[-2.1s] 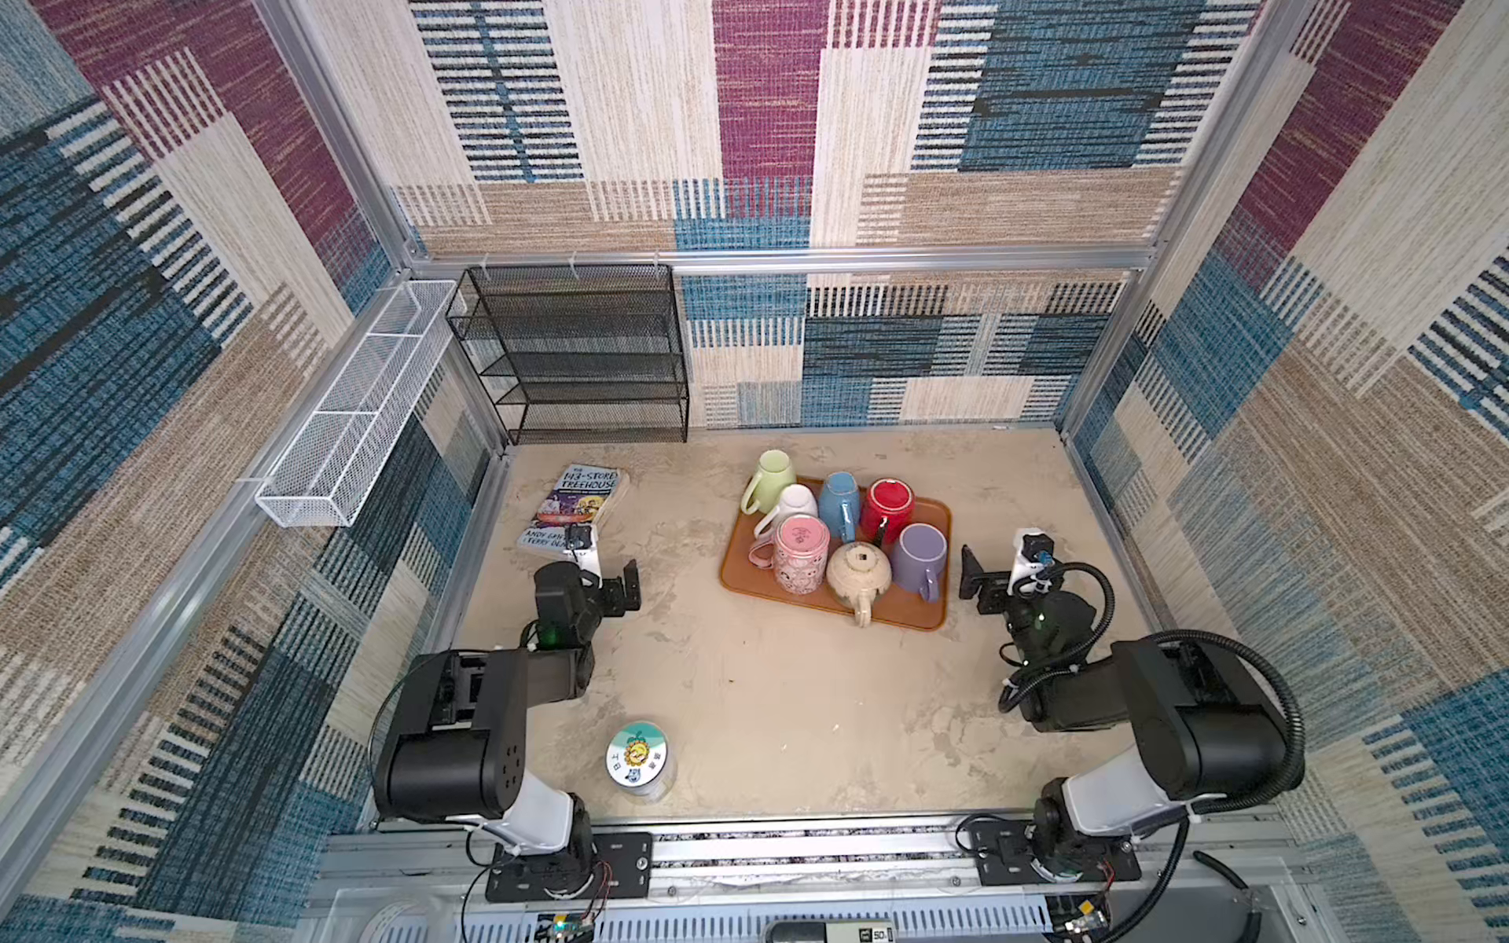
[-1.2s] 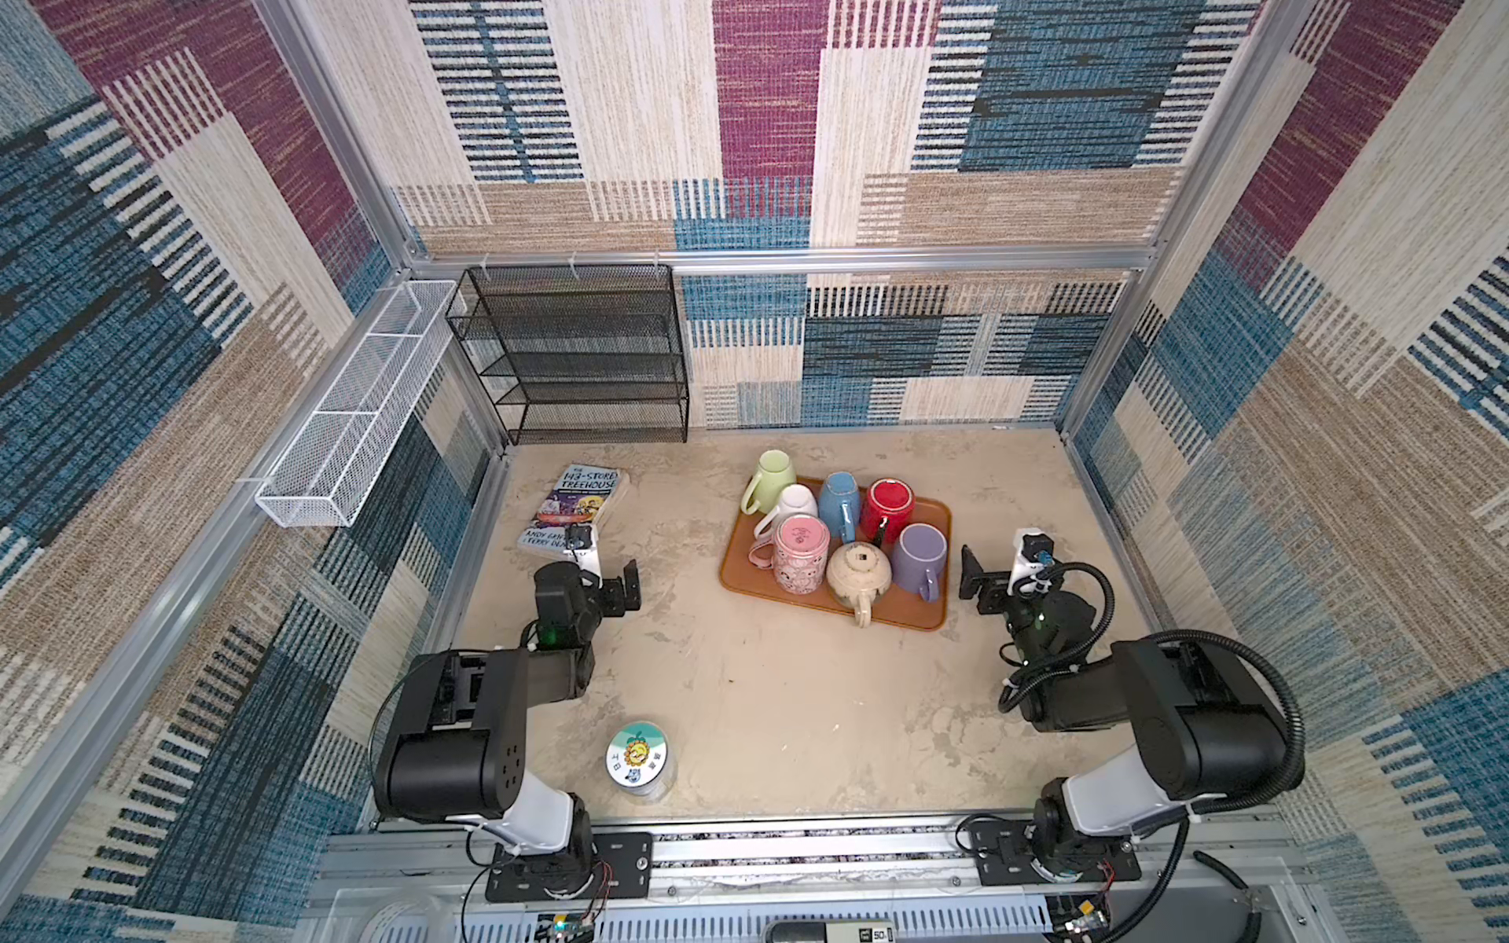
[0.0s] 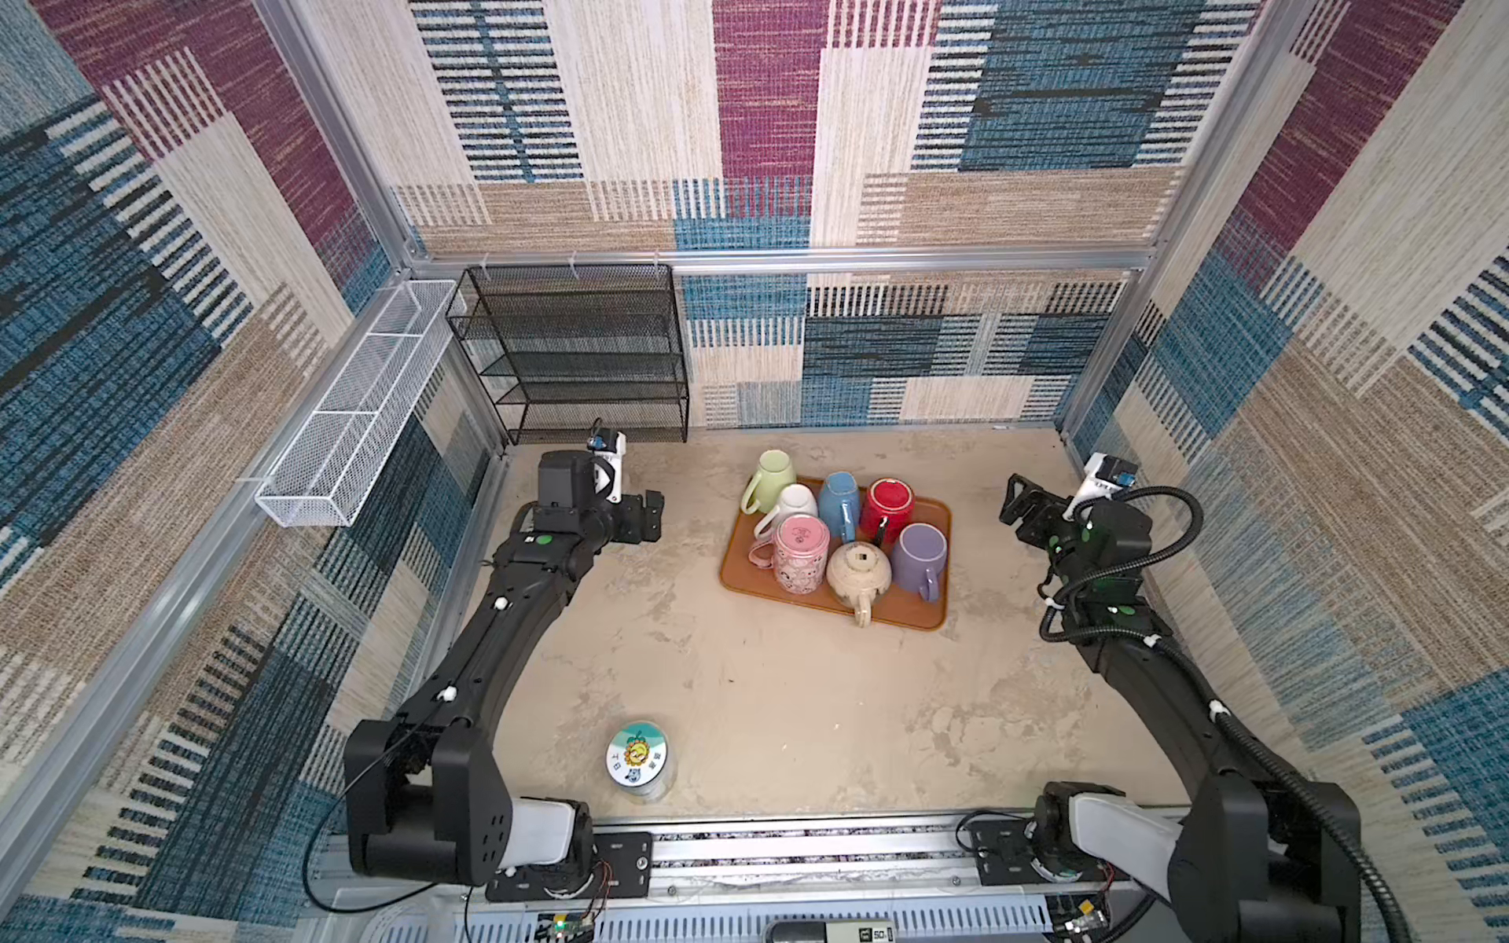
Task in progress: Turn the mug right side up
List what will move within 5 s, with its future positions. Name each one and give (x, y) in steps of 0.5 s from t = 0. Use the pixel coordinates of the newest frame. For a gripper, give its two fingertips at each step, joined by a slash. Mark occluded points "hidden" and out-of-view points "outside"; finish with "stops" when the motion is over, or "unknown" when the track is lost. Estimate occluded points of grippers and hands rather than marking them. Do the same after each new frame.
brown tray: (837, 554) (837, 554) (837, 554) (837, 554) (837, 554) (837, 560) (837, 571) (836, 589) (828, 627) (820, 649) (818, 653)
light green mug: (769, 481) (769, 481) (769, 481) (769, 481) (769, 481) (766, 489) (762, 502) (753, 523) (738, 562) (728, 585) (726, 589)
white mug: (790, 514) (790, 514) (790, 514) (790, 514) (790, 514) (788, 522) (785, 536) (779, 559) (767, 600) (757, 623) (754, 627)
blue mug: (839, 505) (839, 505) (839, 505) (839, 505) (839, 505) (838, 512) (834, 523) (829, 542) (817, 578) (808, 600) (806, 604)
red mug: (887, 512) (887, 512) (887, 512) (887, 512) (887, 512) (885, 517) (881, 525) (877, 542) (868, 575) (860, 594) (858, 596)
purple mug: (920, 559) (920, 559) (920, 559) (920, 559) (920, 559) (920, 564) (921, 572) (922, 588) (916, 624) (908, 645) (905, 648)
pink patterned mug: (797, 554) (797, 554) (797, 554) (797, 554) (797, 554) (798, 563) (799, 578) (797, 602) (786, 646) (778, 672) (776, 677)
beige teapot: (858, 575) (858, 575) (858, 575) (858, 575) (858, 575) (860, 583) (863, 596) (864, 618) (857, 662) (851, 688) (849, 693)
robot's left gripper: (603, 497)/(661, 501) (685, 503)/(720, 506) (716, 515)/(737, 515) (728, 518)/(743, 518) (734, 523)/(743, 523) (740, 522)/(742, 522) (736, 536)/(738, 536) (726, 574)/(728, 574) (706, 618)/(709, 618) (694, 645)/(696, 644) (689, 641)/(699, 639)
robot's right gripper: (1014, 478)/(1067, 500) (981, 511)/(1012, 528) (970, 518)/(989, 529) (952, 521)/(969, 530) (945, 524)/(960, 532) (942, 524)/(950, 528) (944, 529)/(945, 529) (936, 544)/(938, 545) (928, 576)/(930, 576) (919, 596)/(921, 596) (916, 579)/(929, 583)

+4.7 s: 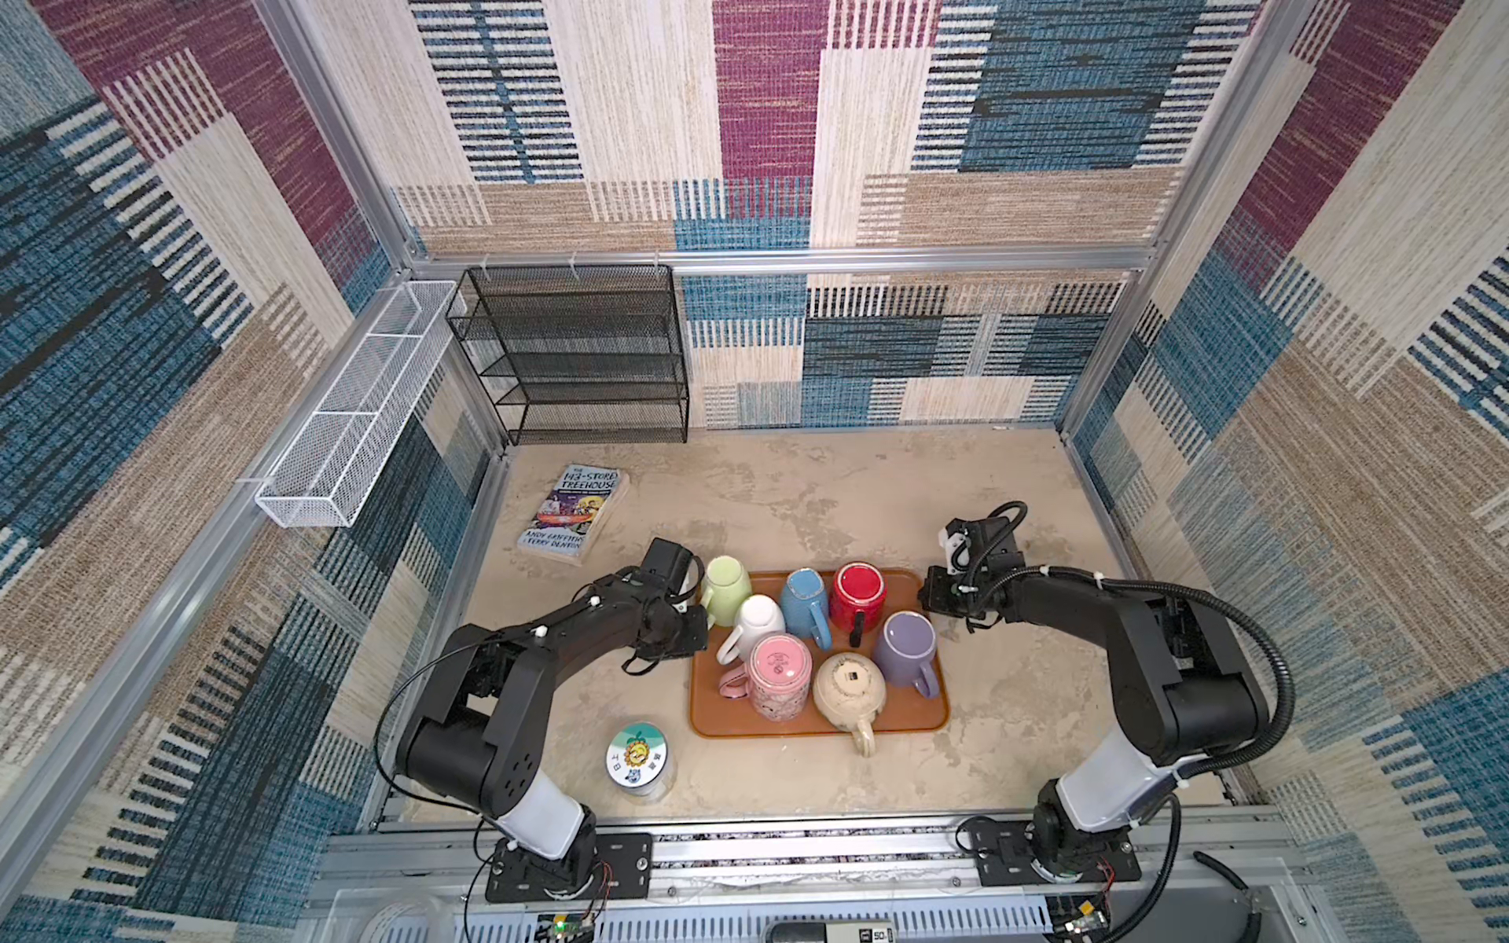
light green mug: (726, 589) (726, 589) (726, 589) (726, 589) (726, 589) (729, 588) (732, 586) (736, 581) (738, 574) (740, 556) (755, 519)
robot's left gripper: (694, 646)/(697, 645) (677, 633)/(698, 630) (662, 597)/(696, 595) (668, 613)/(705, 618) (683, 596)/(718, 603) (691, 600)/(719, 608) (698, 610)/(715, 616) (705, 606)/(713, 608) (705, 601)/(713, 603) (702, 583)/(710, 585) (718, 563)/(727, 563)
robot's right gripper: (918, 595)/(922, 596) (917, 567)/(935, 571) (931, 543)/(958, 547) (888, 573)/(920, 570) (876, 582)/(907, 576) (872, 587)/(902, 581) (871, 588)/(900, 583) (871, 592)/(898, 587) (867, 592)/(893, 587) (868, 587)/(893, 580) (857, 579)/(874, 568)

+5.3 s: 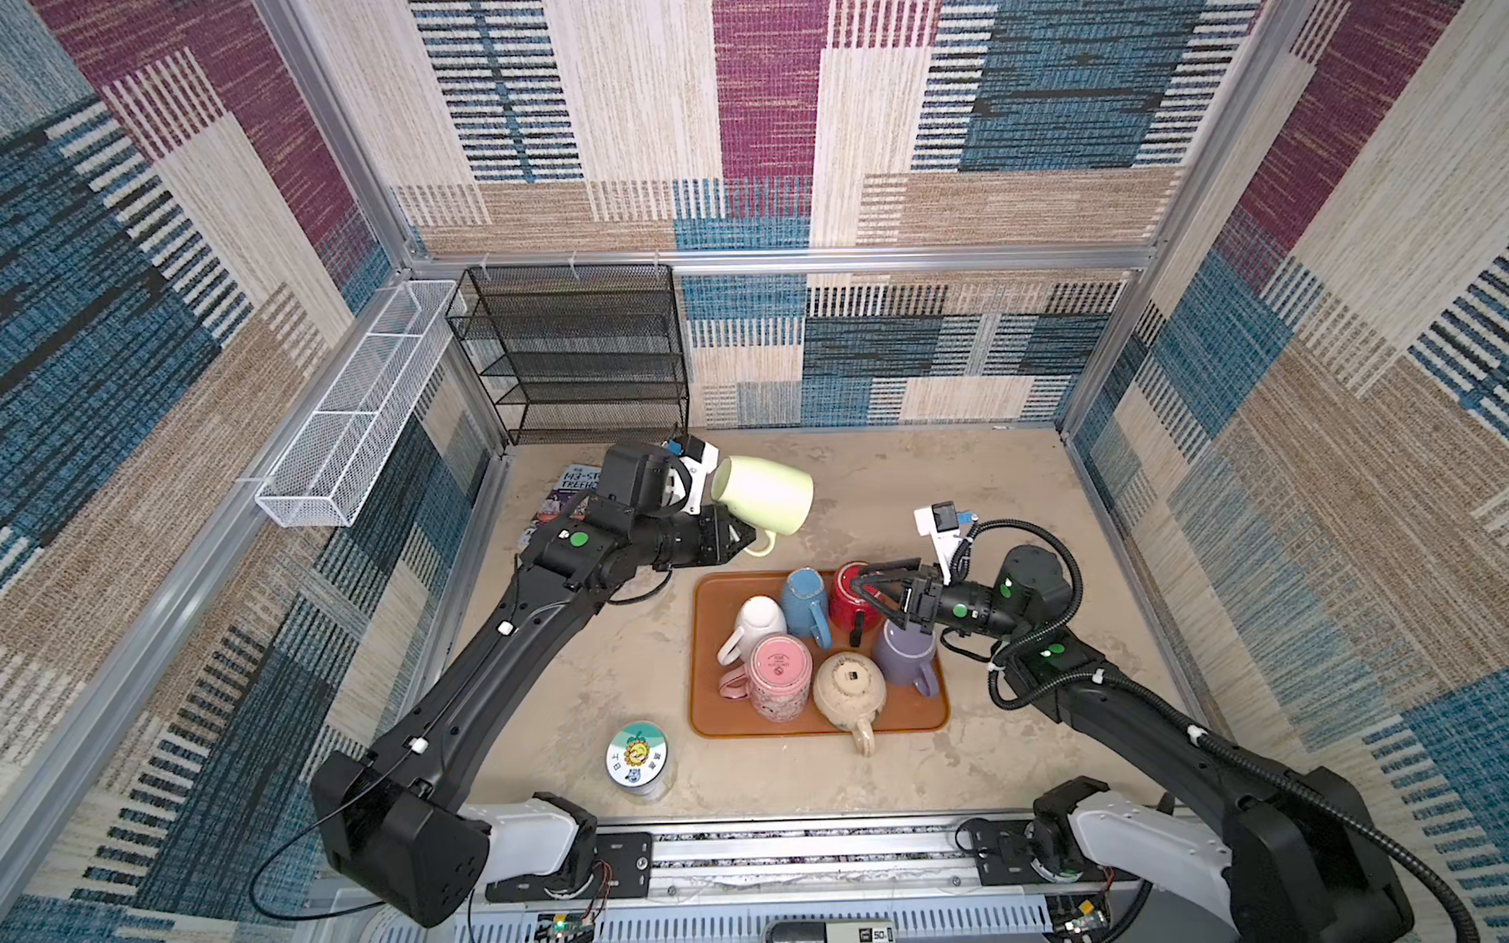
light green mug: (764, 497) (794, 451) (812, 424) (821, 410) (823, 410) (848, 420) (879, 431) (910, 443) (983, 474) hidden hidden
robot's left gripper: (746, 537)/(753, 536) (789, 489)/(794, 487) (811, 461)/(816, 458) (822, 449)/(827, 446) (824, 451)/(828, 448) (804, 460)/(815, 451) (755, 484)/(786, 466) (677, 535)/(730, 526) (676, 577)/(728, 569) (684, 581)/(734, 573) (690, 584)/(738, 575)
robot's right gripper: (852, 584)/(859, 573) (840, 530)/(841, 521) (831, 468)/(831, 463) (832, 444)/(831, 443) (831, 445)/(830, 444) (842, 448)/(842, 448) (866, 428)/(868, 429) (914, 467)/(919, 469) (980, 495)/(988, 497) (1019, 512)/(1026, 513) (1030, 515)/(1038, 516)

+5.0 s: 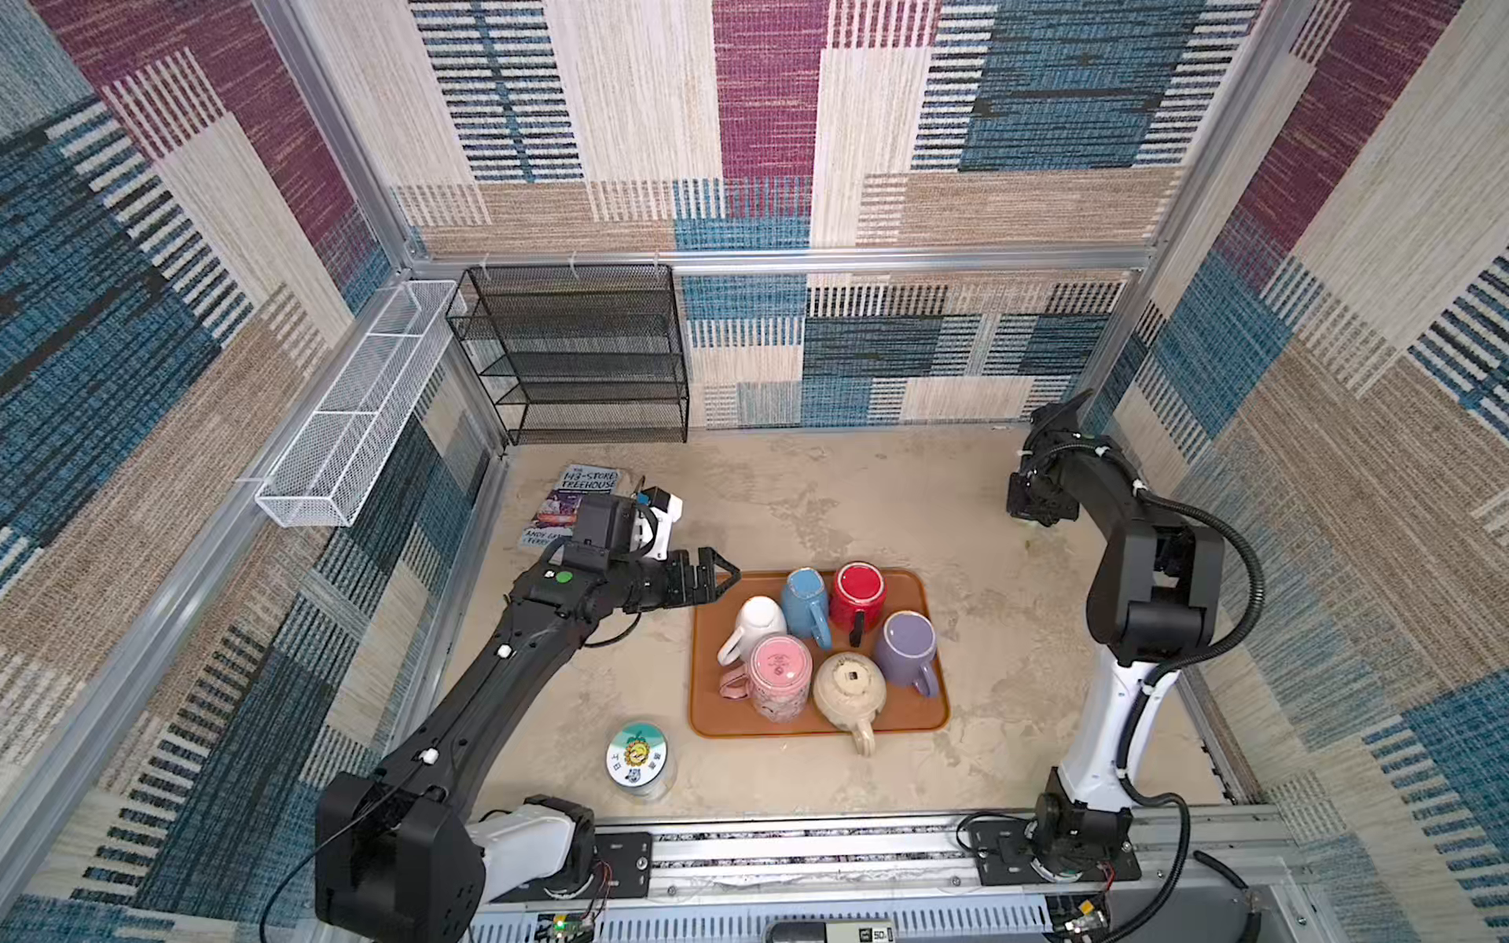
robot's left gripper: (690, 584)/(738, 575) (690, 584)/(738, 576) (709, 594)/(755, 598) (691, 606)/(736, 621) (683, 622)/(723, 642) (691, 625)/(726, 644) (710, 630)/(741, 650) (721, 627)/(745, 644) (728, 633)/(744, 644) stops
robot's right gripper: (1030, 514)/(1038, 516) (1018, 514)/(1050, 519) (995, 479)/(1035, 484) (900, 518)/(933, 519) (891, 538)/(917, 537) (889, 549)/(914, 548) stops

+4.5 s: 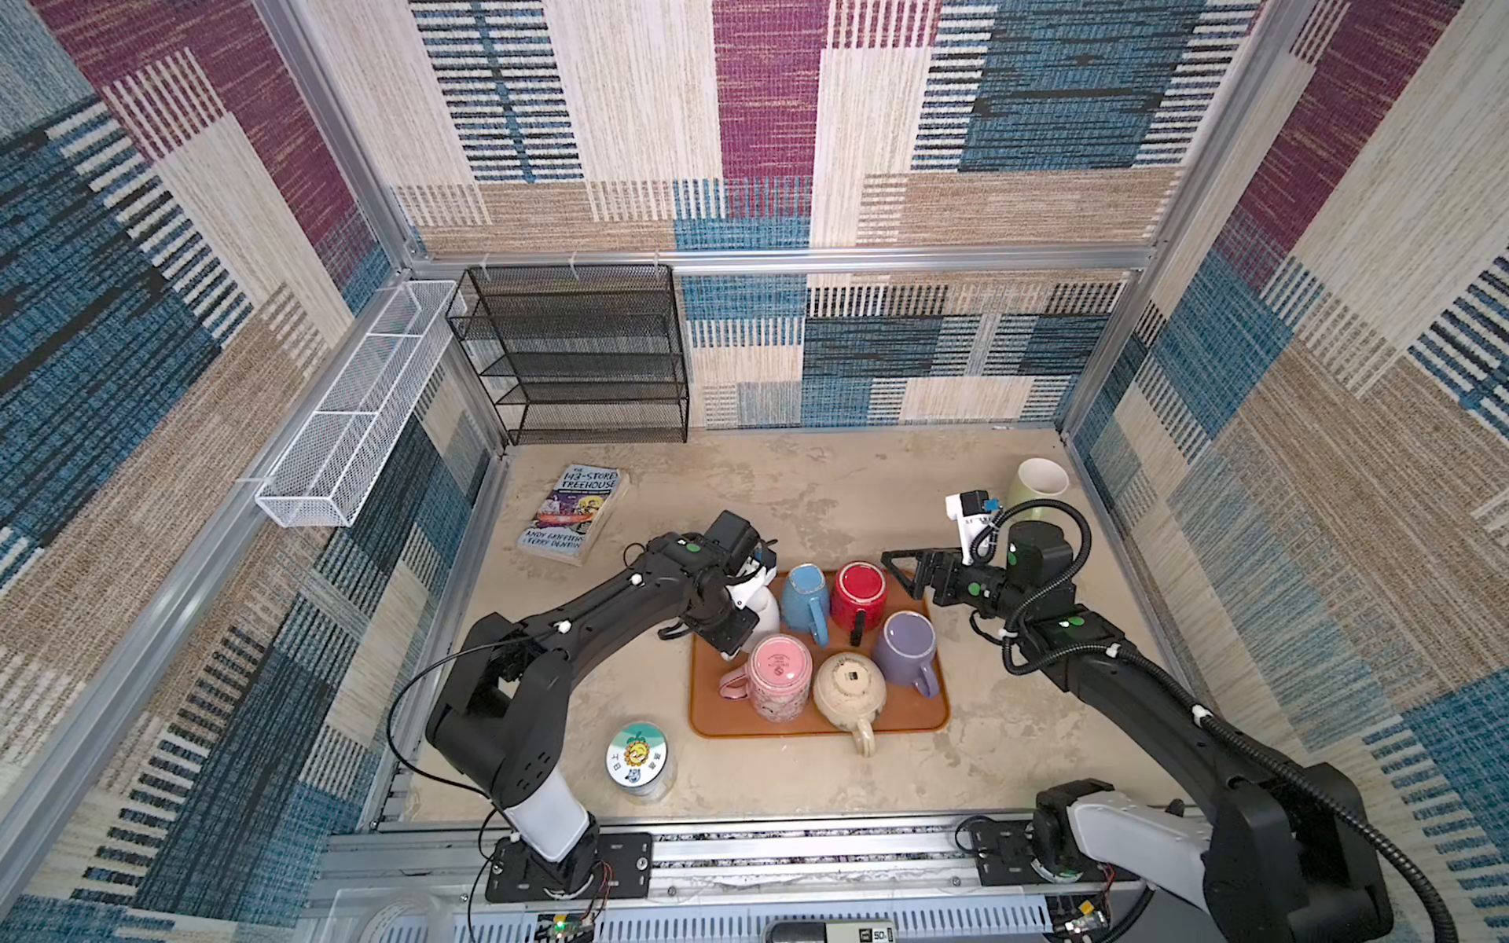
white mug: (752, 620) (742, 619) (732, 618) (728, 614) (731, 606) (734, 595) (736, 590) (733, 589) (725, 585) (717, 586) (711, 581)
robot's left gripper: (730, 636)/(738, 642) (729, 636)/(735, 641) (726, 633)/(733, 638) (727, 633)/(732, 636) (738, 627)/(742, 630) (745, 608)/(749, 610) (746, 598)/(750, 600) (738, 602)/(742, 604) (740, 596)/(744, 597) (728, 608)/(732, 610) (725, 598)/(729, 600)
robot's right gripper: (884, 557)/(916, 555) (883, 557)/(916, 556) (882, 559)/(914, 558) (880, 556)/(911, 555) (881, 559)/(912, 557) (880, 559)/(911, 557) (876, 562)/(907, 559) (858, 574)/(889, 569) stops

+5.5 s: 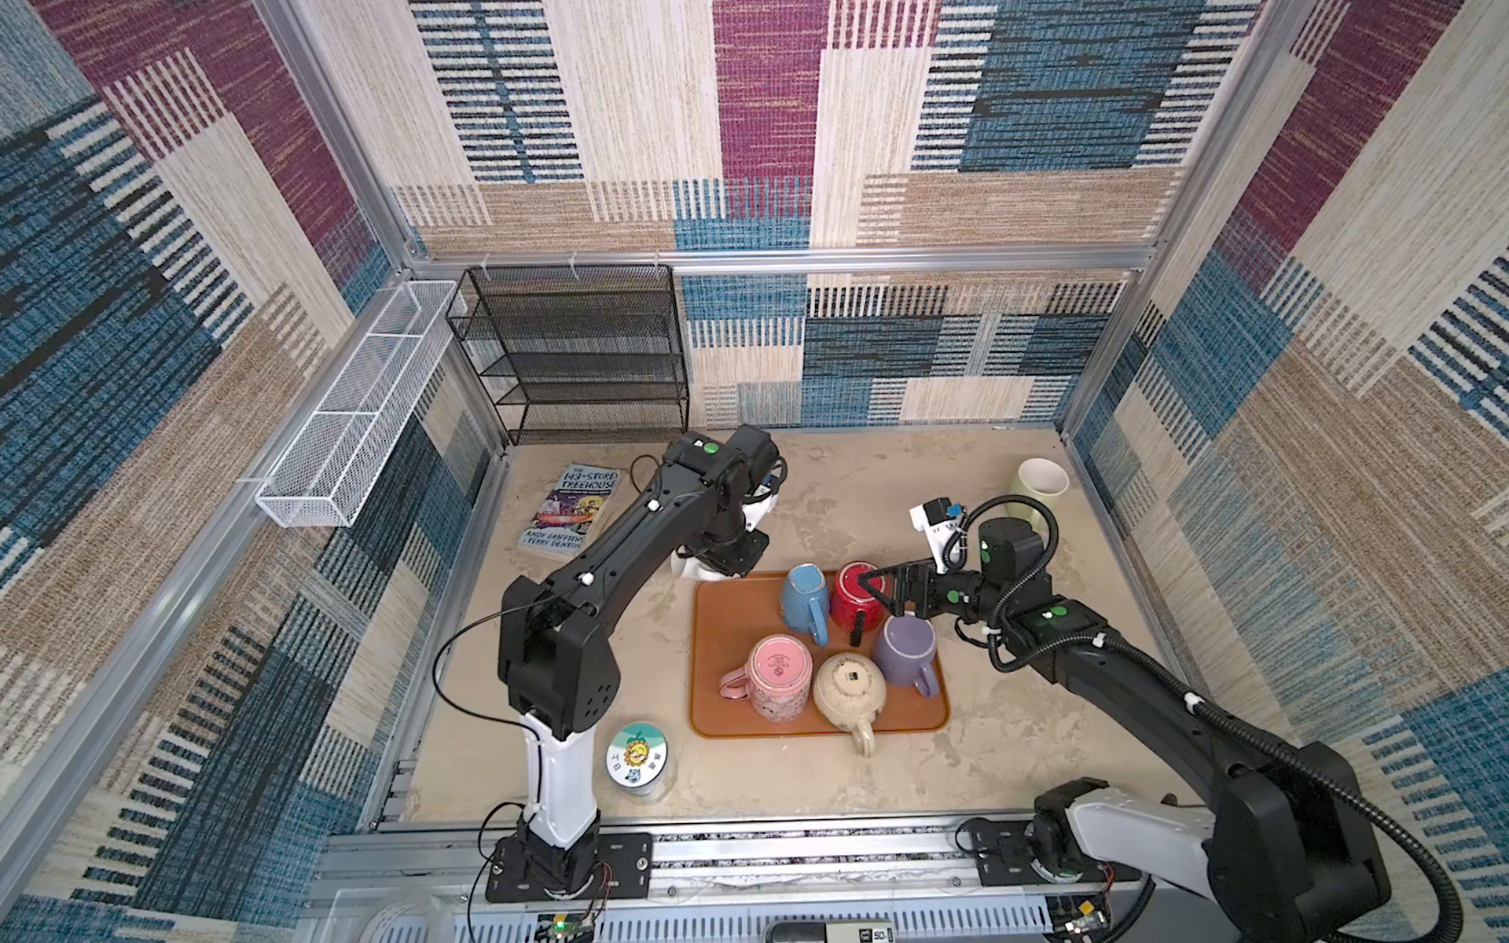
white mug: (717, 554) (719, 533) (723, 551) (741, 579) (742, 585) (739, 585) (726, 594) (724, 594) (714, 589) (733, 595) (747, 599)
robot's left gripper: (729, 571)/(733, 573) (715, 551)/(718, 553) (741, 563)/(745, 564) (751, 593)/(755, 594) (756, 594)/(759, 594) (750, 602)/(752, 603) (746, 617)/(753, 618) (743, 614)/(754, 617) (726, 603)/(750, 605) (710, 629)/(736, 628) (702, 603)/(729, 602)
robot's right gripper: (859, 579)/(891, 572) (862, 584)/(894, 576) (862, 583)/(894, 576) (860, 585)/(890, 579) (854, 591)/(882, 584) (843, 580)/(872, 573) (830, 574)/(862, 566) (816, 570)/(853, 560) (813, 573)/(852, 562) (811, 573)/(851, 562) (797, 532)/(823, 523)

